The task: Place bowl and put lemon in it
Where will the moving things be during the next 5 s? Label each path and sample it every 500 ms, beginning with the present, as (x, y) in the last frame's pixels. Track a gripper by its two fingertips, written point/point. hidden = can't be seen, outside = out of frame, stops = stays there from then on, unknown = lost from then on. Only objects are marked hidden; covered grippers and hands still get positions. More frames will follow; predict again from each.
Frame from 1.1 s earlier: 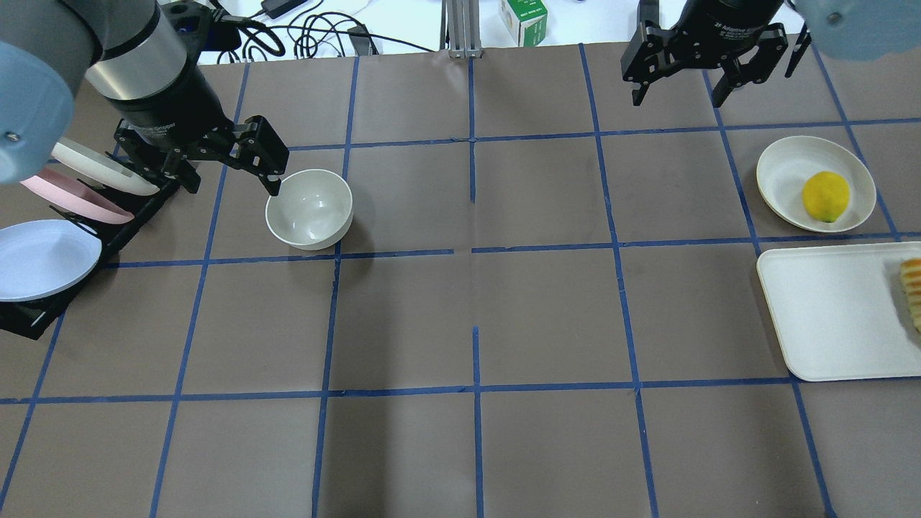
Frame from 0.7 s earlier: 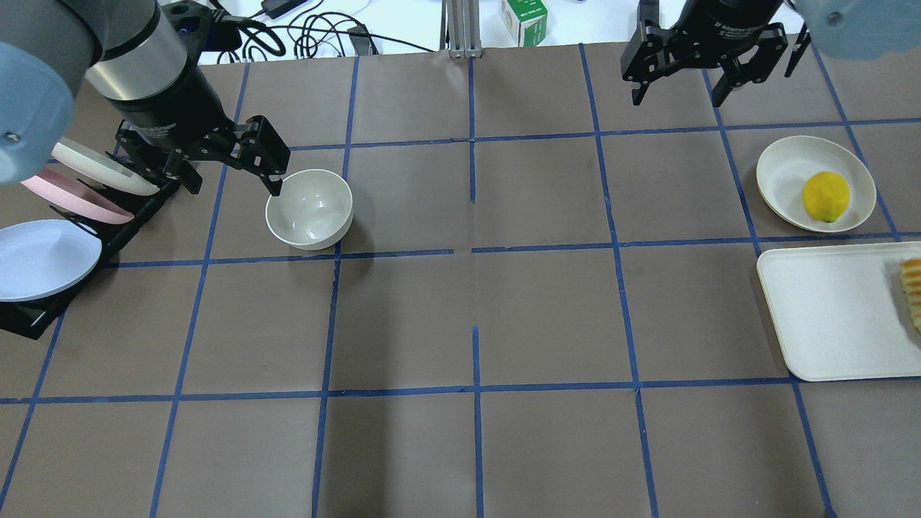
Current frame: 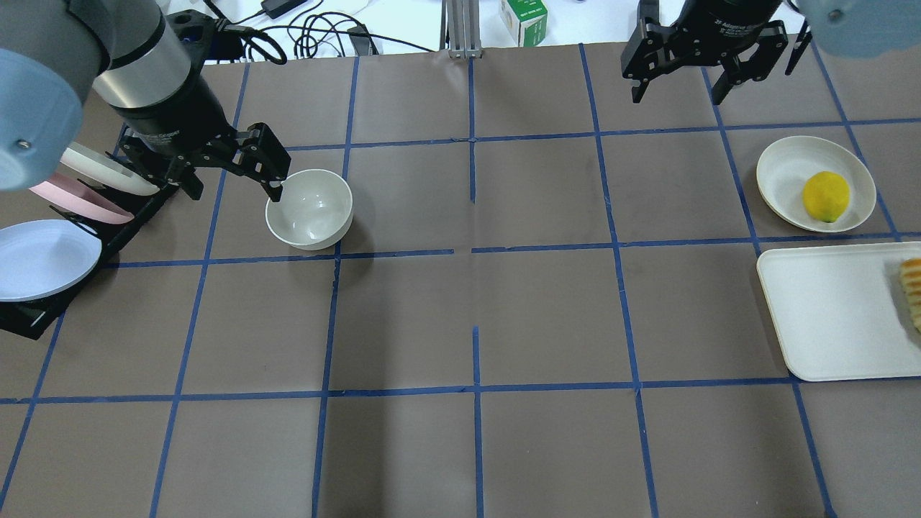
white bowl: (309, 209) (309, 209) (309, 209) (309, 209) (309, 209) (309, 209) (314, 202) (345, 194) (404, 191) (439, 212) (463, 234)
yellow lemon: (826, 196) (826, 196) (826, 196) (826, 196) (826, 196) (826, 196) (827, 197) (840, 191) (865, 176) (825, 153) (759, 135)
robot's left gripper: (203, 194)/(276, 195) (193, 188)/(265, 187) (184, 186)/(250, 180) (211, 179)/(267, 174) (236, 197)/(285, 192) (252, 211)/(291, 206) (280, 207)/(280, 207) (298, 192)/(298, 192) (376, 200)/(376, 200) (417, 226)/(417, 226) (422, 242)/(422, 242)
robot's right gripper: (637, 98)/(710, 100) (704, 85)/(777, 89) (830, 99)/(900, 95) (866, 117)/outside (845, 151)/(904, 147) (813, 177)/(865, 170) (805, 200)/(854, 194) (812, 203)/(844, 200) (844, 175)/(880, 171) (845, 152)/(888, 149) (722, 137)/(767, 136)

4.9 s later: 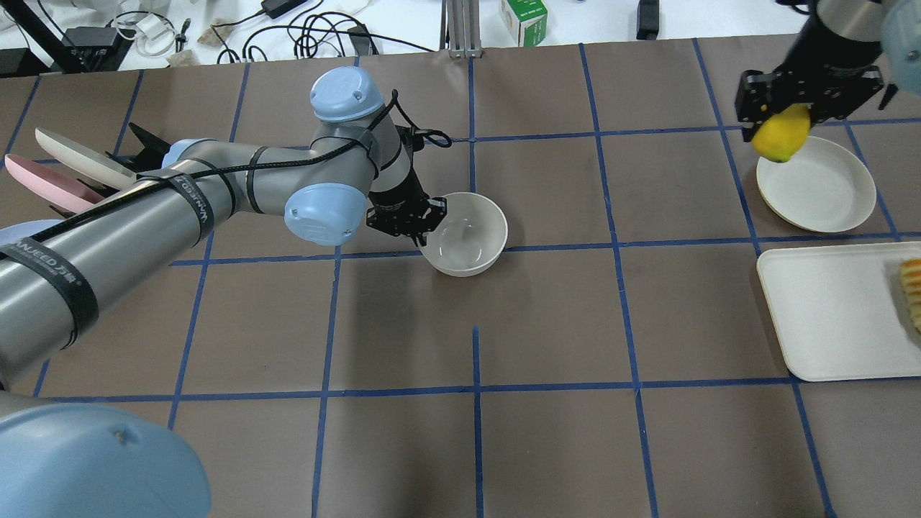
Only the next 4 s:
yellow lemon: (781, 132) (656, 148) (575, 170) (494, 212) (467, 233) (462, 240) stops
robot's left gripper: (421, 240)/(421, 240) (418, 232)/(432, 230) (323, 171)/(379, 165) (257, 148)/(322, 145) (225, 162)/(294, 156) (208, 165)/(279, 157) (208, 164)/(279, 155) (212, 165)/(284, 156) (214, 166)/(287, 158)
robot's right gripper: (750, 137)/(795, 136) (622, 151)/(665, 154) (561, 172)/(601, 172) (467, 214)/(501, 215) (447, 238)/(479, 238) (447, 242)/(479, 241) (445, 213)/(500, 213) (527, 182)/(598, 181) (633, 173)/(715, 171)

